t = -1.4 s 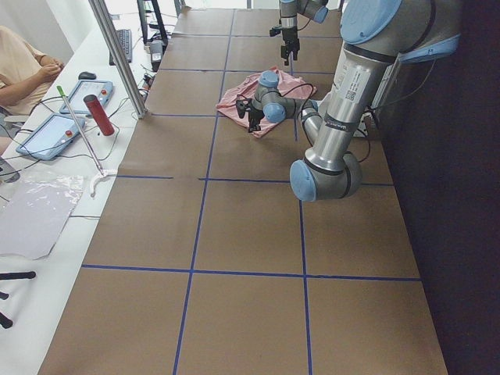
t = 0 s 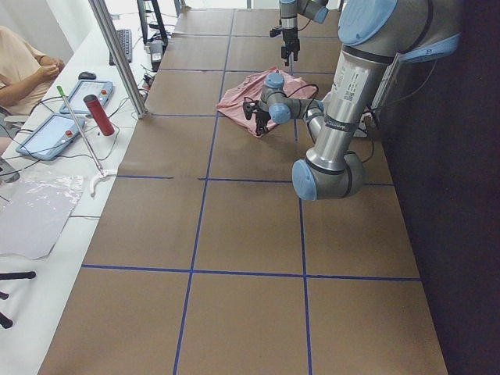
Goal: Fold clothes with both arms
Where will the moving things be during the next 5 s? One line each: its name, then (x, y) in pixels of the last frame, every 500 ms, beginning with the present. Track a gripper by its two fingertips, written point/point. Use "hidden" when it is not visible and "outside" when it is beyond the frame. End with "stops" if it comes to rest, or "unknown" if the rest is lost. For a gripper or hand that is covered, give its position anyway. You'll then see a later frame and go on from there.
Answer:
pink shirt: (264, 101) (261, 102) (259, 104) (253, 107) (241, 113) (238, 114) (234, 116) stops
robot's left gripper: (259, 136)/(257, 132) (259, 134)/(259, 134) (250, 133)/(250, 133) (221, 132)/(221, 132) (189, 132)/(189, 132) (180, 133)/(180, 131) (187, 128)/(187, 119) (197, 124)/(197, 115) stops
robot's right gripper: (288, 67)/(295, 62) (288, 67)/(296, 62) (288, 68)/(296, 63) (286, 67)/(294, 62) (281, 64)/(289, 60) (277, 68)/(286, 64) (277, 83)/(285, 79) (277, 96)/(284, 91) (272, 97)/(278, 93) stops

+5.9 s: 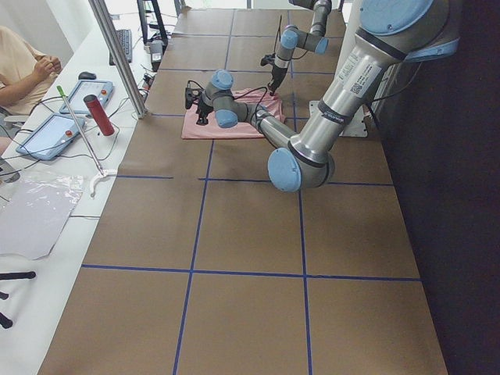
robot's left gripper: (198, 124)/(198, 114) (199, 124)/(198, 115) (199, 125)/(198, 115) (199, 125)/(198, 115) (199, 125)/(199, 115) (200, 125)/(199, 115) (200, 125)/(200, 115) (201, 125)/(200, 115) (216, 121)/(214, 111) (254, 128)/(250, 118) (276, 133)/(272, 125)

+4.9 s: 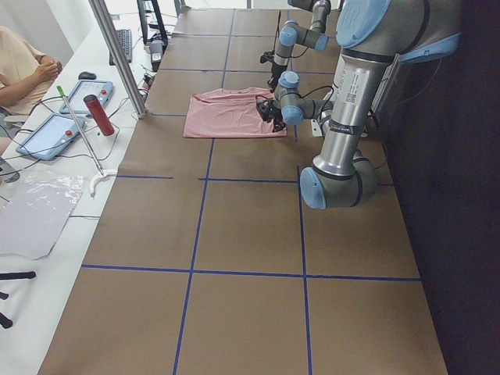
robot's left gripper: (274, 132)/(269, 123) (281, 136)/(276, 128) (284, 137)/(280, 130) (284, 136)/(282, 131) (284, 128)/(284, 128) (288, 103)/(288, 103) (255, 103)/(255, 103) (233, 113)/(233, 113) (201, 132)/(200, 128) (191, 138)/(191, 132) (186, 151)/(188, 143)
robot's right gripper: (272, 93)/(272, 93) (272, 93)/(273, 93) (272, 93)/(273, 93) (272, 93)/(273, 93) (273, 92)/(273, 92) (279, 76)/(279, 76) (253, 76)/(254, 75) (233, 83)/(234, 82) (204, 93)/(207, 91) (192, 78)/(200, 71) (197, 46)/(203, 41)

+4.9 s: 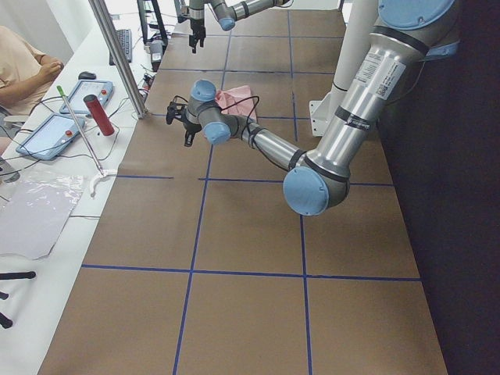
robot's left gripper: (187, 147)/(189, 140) (182, 184)/(187, 175) (179, 227)/(188, 215) (205, 257)/(216, 234) (205, 255)/(214, 228) (200, 252)/(209, 226) (206, 255)/(214, 228) (207, 253)/(216, 226) (208, 252)/(217, 225) (210, 249)/(218, 222) (210, 245)/(218, 218)
robot's right gripper: (195, 54)/(202, 48) (214, 25)/(216, 20) (234, 14)/(235, 9) (247, 6)/(247, 1) stops

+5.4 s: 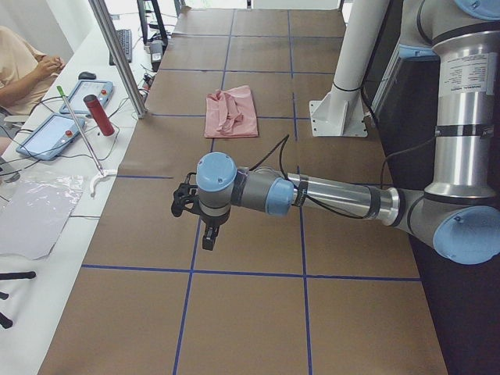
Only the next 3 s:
robot's left gripper: (211, 244)/(219, 217) (212, 244)/(220, 217) (216, 247)/(224, 220) (223, 258)/(229, 231) stops
robot's right gripper: (249, 7)/(248, 1) (250, 8)/(249, 1) (252, 8)/(251, 2) (253, 8)/(252, 2) (253, 9)/(252, 2) (255, 10)/(254, 4) (257, 12)/(257, 6)

